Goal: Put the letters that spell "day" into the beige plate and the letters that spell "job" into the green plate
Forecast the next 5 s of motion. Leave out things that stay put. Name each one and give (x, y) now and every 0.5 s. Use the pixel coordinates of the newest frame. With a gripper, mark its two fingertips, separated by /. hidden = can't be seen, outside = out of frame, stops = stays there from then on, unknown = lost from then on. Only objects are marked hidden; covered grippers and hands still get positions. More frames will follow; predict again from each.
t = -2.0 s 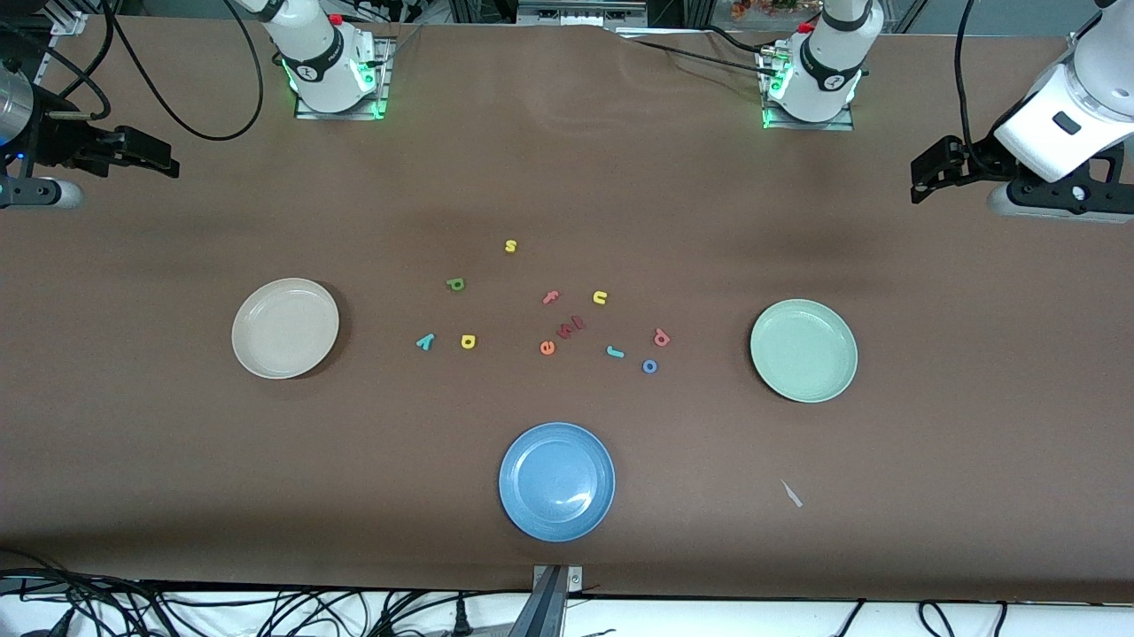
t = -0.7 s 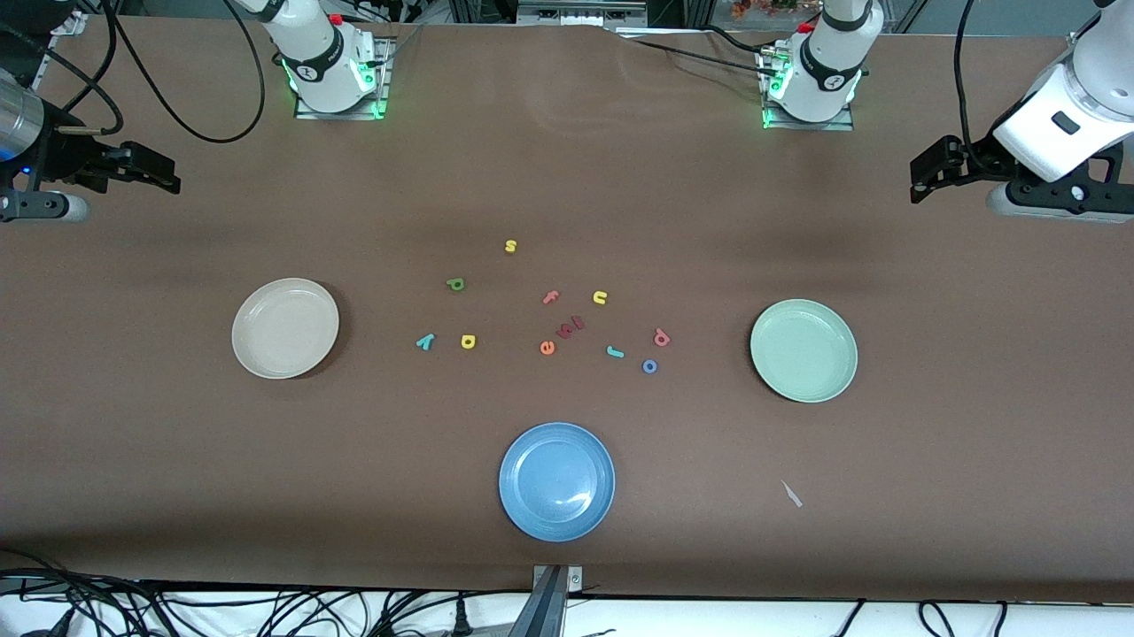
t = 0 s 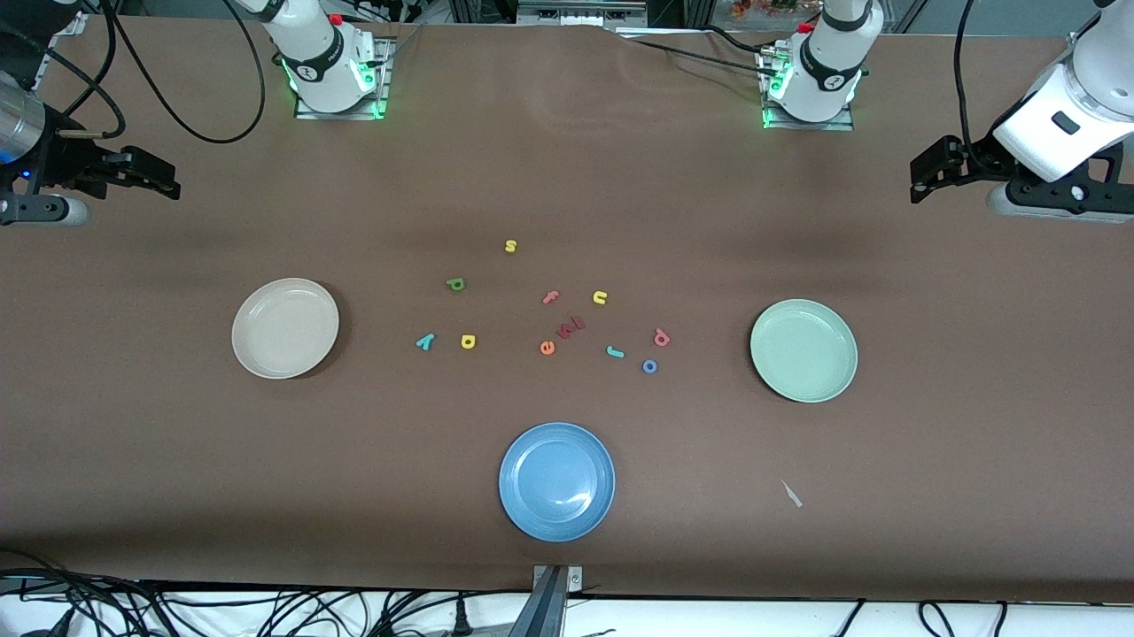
robot's right gripper: (109, 193)/(175, 194) (114, 195)/(181, 194) (114, 195)/(181, 194) (117, 195)/(183, 194) (117, 195)/(184, 195) (118, 195)/(184, 195) (118, 195)/(185, 195) (120, 195)/(187, 195) (120, 195)/(187, 195) (125, 197)/(192, 197) (167, 222)/(230, 221)

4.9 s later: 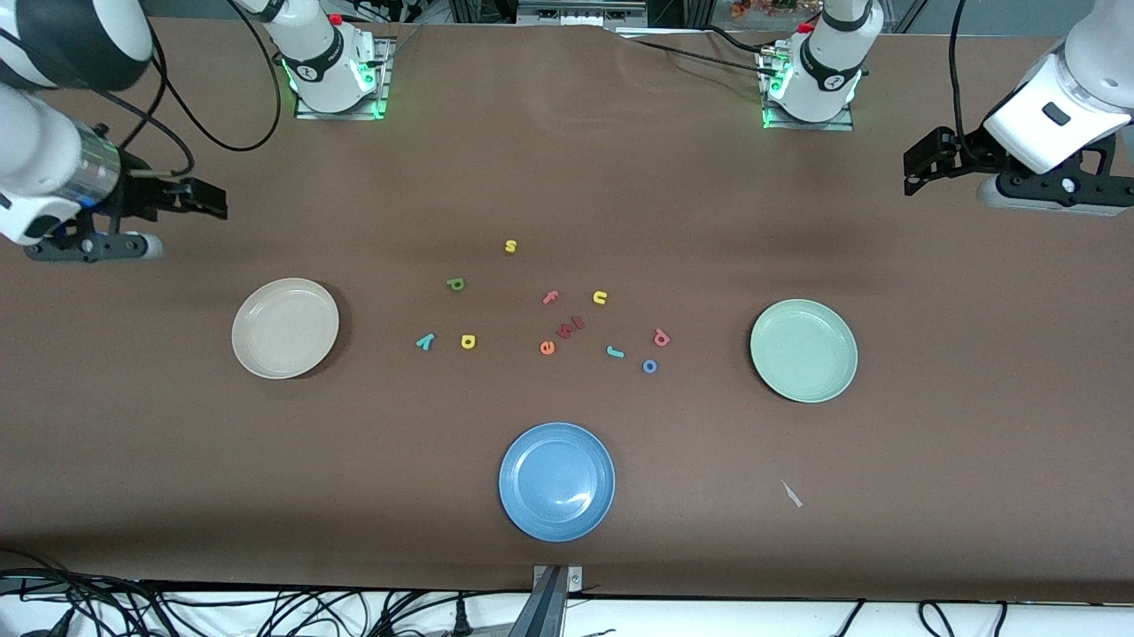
teal letter y: (425, 341) (425, 341) (425, 341) hidden hidden hidden hidden hidden hidden (298, 320) hidden
robot's left gripper: (908, 189)/(981, 195) (873, 210)/(943, 209) (754, 250)/(814, 256) (699, 302)/(753, 302) (674, 306)/(723, 286) (647, 331)/(690, 309) (644, 345)/(683, 319) (645, 352)/(681, 327) (644, 351)/(678, 326) (653, 343)/(663, 336) (660, 334)/(670, 327)
robot's right gripper: (158, 215)/(222, 213) (253, 257)/(311, 264) (321, 290)/(370, 305) (391, 315)/(428, 342) (401, 327)/(434, 356) (411, 327)/(439, 352) (422, 338)/(432, 346) (419, 341)/(426, 347) (365, 329)/(374, 333) (296, 311)/(305, 312) (289, 314)/(324, 320)

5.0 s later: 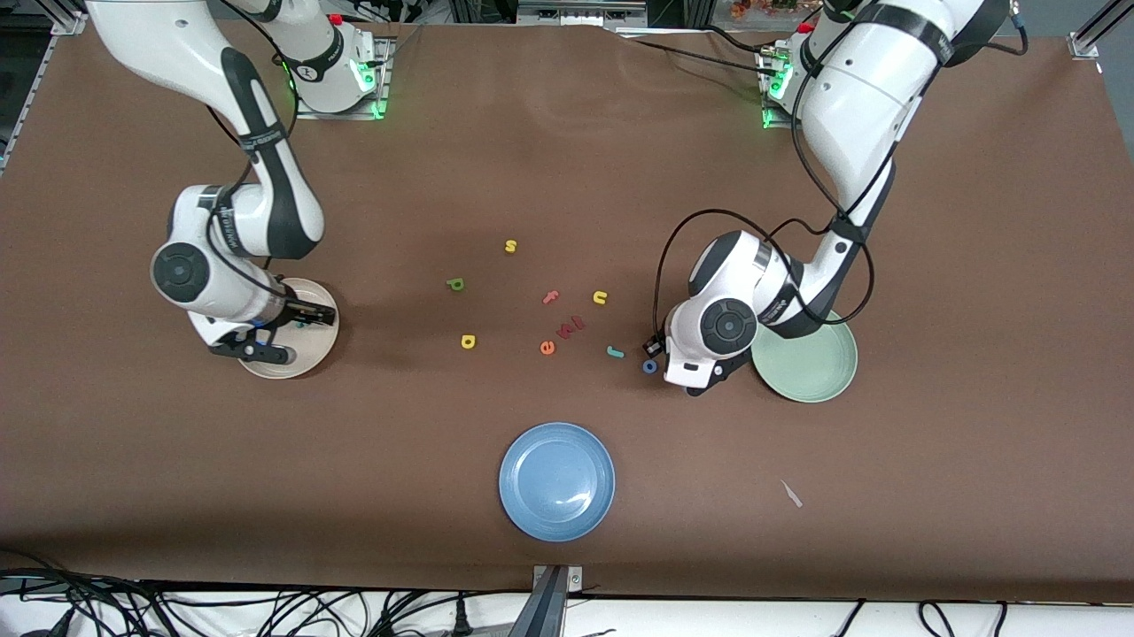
robot's left gripper: (660, 334)/(670, 327) (711, 341)/(722, 335) (766, 354)/(777, 349) (772, 347)/(783, 341) (763, 354)/(785, 343) (751, 369)/(792, 348) (686, 359)/(732, 343) (637, 380)/(677, 359) (634, 374)/(667, 362) (637, 368)/(663, 360) (648, 370)/(659, 366)
robot's right gripper: (290, 315)/(326, 321) (357, 321)/(402, 331) (413, 331)/(457, 342) (437, 334)/(481, 343) (446, 338)/(480, 345) (453, 342)/(473, 347) (459, 345)/(471, 348) (405, 344)/(418, 347) (294, 320)/(309, 322) (275, 311)/(308, 317) (363, 302)/(406, 318)

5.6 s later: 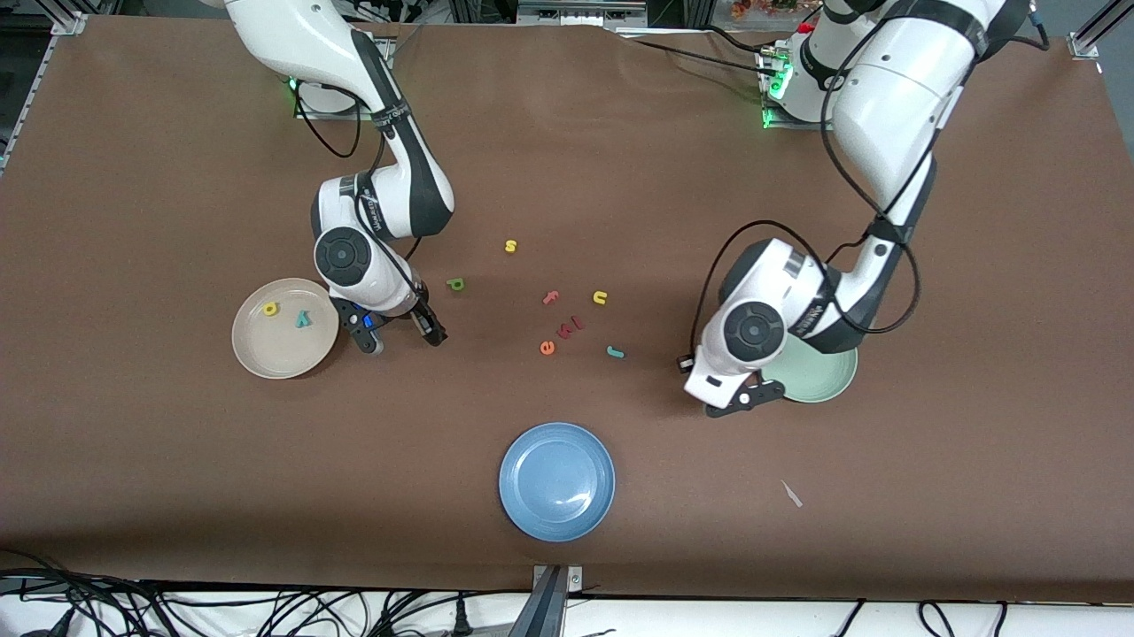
green letter a: (455, 283) (455, 283) (455, 283) (455, 283) (455, 283) (455, 283) hidden hidden hidden (282, 301) hidden
robot's left gripper: (702, 359)/(715, 356) (766, 328)/(779, 325) (802, 323)/(814, 320) (791, 328)/(817, 321) (744, 332)/(792, 320) (659, 349)/(700, 322) (622, 371)/(652, 336) (617, 365)/(641, 335) (614, 361)/(627, 342) (609, 357)/(617, 345) (608, 351)/(611, 346)
robot's right gripper: (414, 293)/(438, 331) (436, 286)/(449, 329) (443, 276)/(454, 317) (445, 268)/(456, 307) (450, 273)/(458, 302) (454, 282)/(457, 293) (447, 285)/(451, 296) (379, 289)/(388, 297) (309, 290)/(321, 296) (277, 290)/(308, 304) (280, 288)/(324, 309)

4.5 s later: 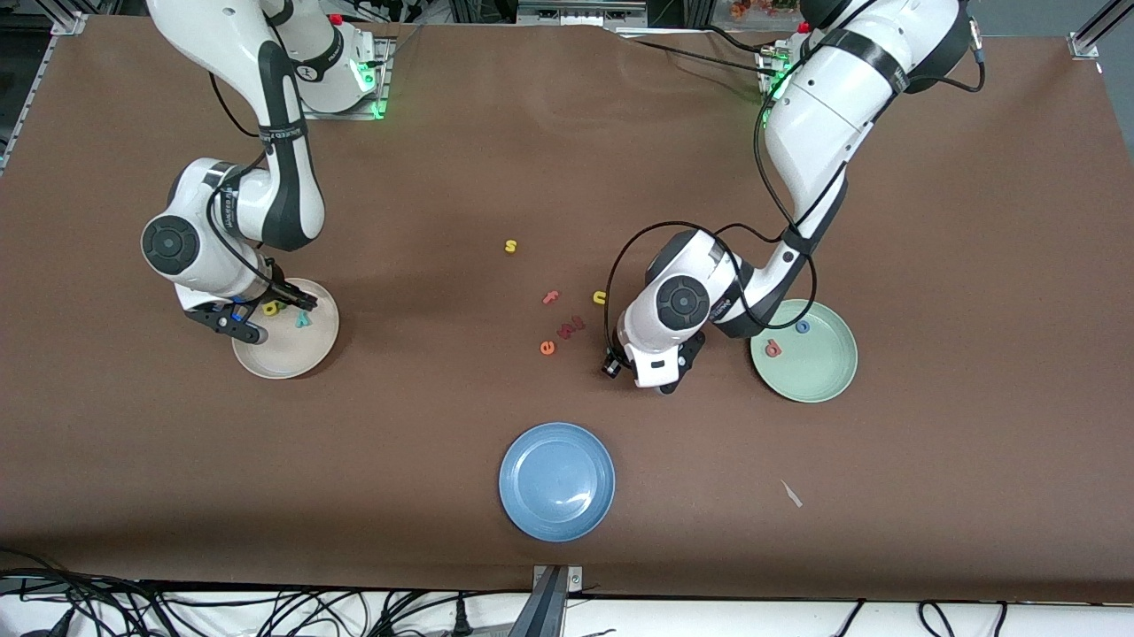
robot's left gripper: (610, 358)/(618, 345) (607, 350)/(611, 346) (637, 361)/(640, 356) (692, 337)/(697, 333) (784, 341)/(790, 339) (796, 338)/(802, 337) (801, 348)/(817, 346) (779, 339)/(828, 338) (795, 287)/(856, 295) (875, 281)/(943, 297) (917, 269)/(990, 284)
robot's right gripper: (278, 289)/(307, 302) (278, 289)/(322, 309) (306, 283)/(353, 302) (316, 282)/(363, 299) (270, 292)/(321, 304) (190, 256)/(250, 260) (136, 231)/(202, 232) (130, 242)/(196, 243) (127, 248)/(194, 250) stops

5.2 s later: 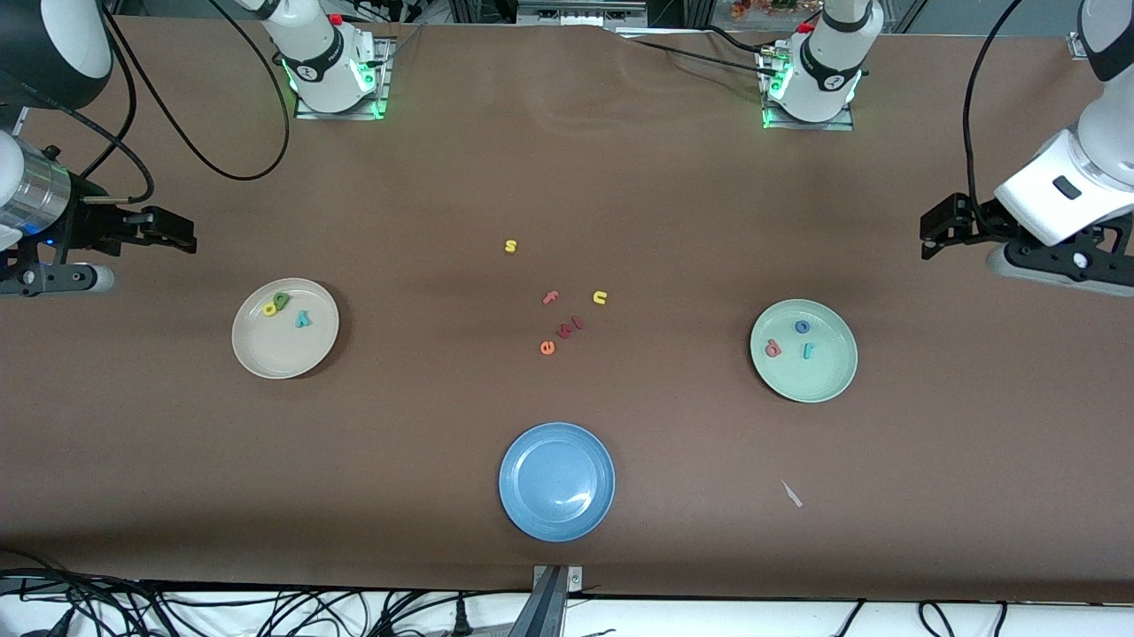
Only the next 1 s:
robot's left gripper: (925, 253)/(1001, 267) (916, 251)/(987, 262) (913, 224)/(981, 235)

